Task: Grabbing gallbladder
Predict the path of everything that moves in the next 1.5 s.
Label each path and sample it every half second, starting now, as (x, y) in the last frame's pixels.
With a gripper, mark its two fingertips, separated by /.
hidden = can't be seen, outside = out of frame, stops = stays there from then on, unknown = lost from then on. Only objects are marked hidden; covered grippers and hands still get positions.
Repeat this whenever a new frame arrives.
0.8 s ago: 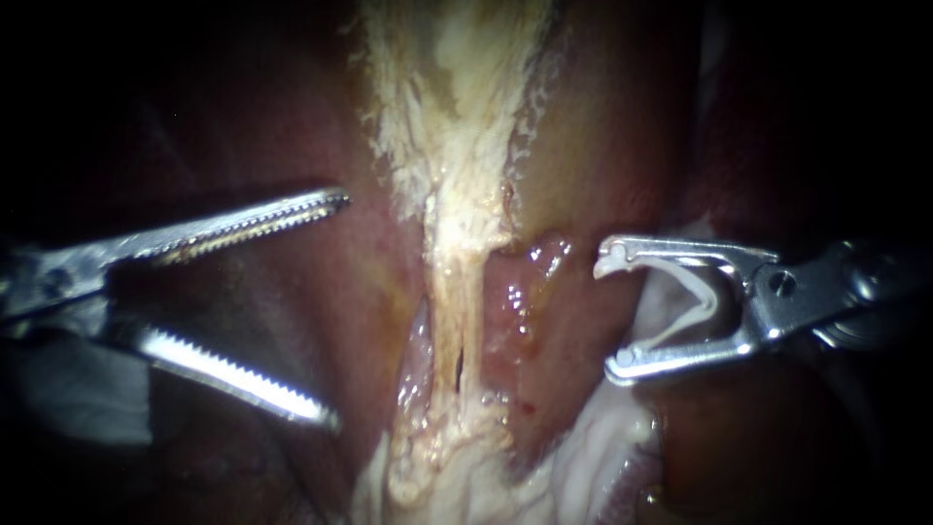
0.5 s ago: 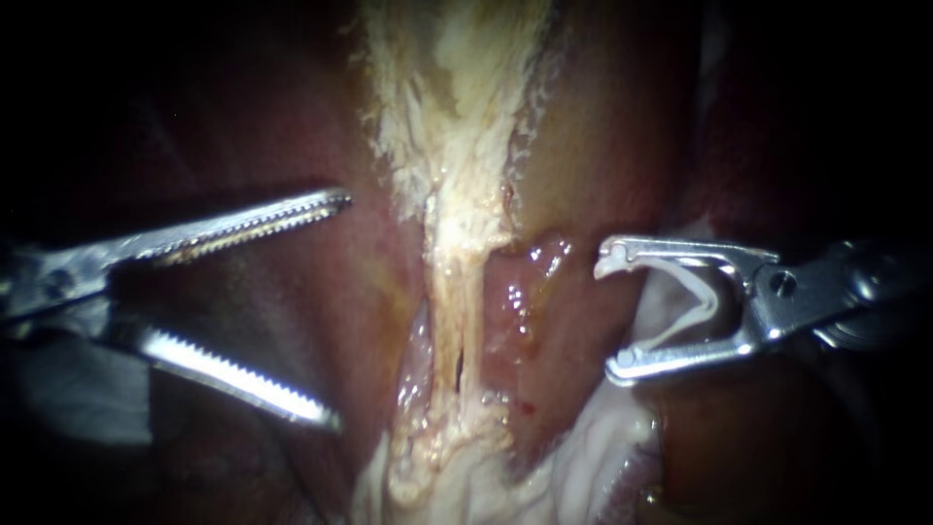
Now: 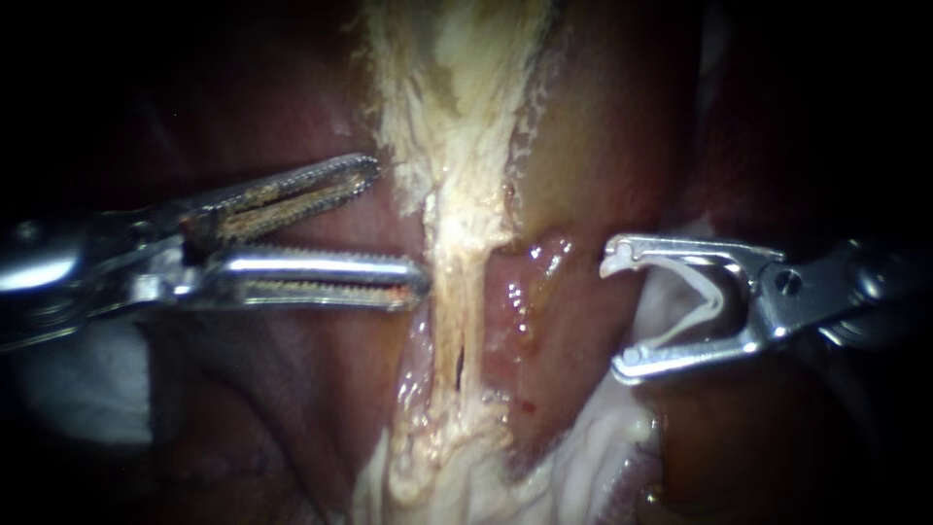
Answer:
pale yellow gallbladder: (461, 105) (475, 99) (481, 93) (485, 88)
left gripper: (376, 168)/(426, 281) (404, 171)/(456, 246) (443, 168)/(473, 212) (474, 166)/(487, 185)

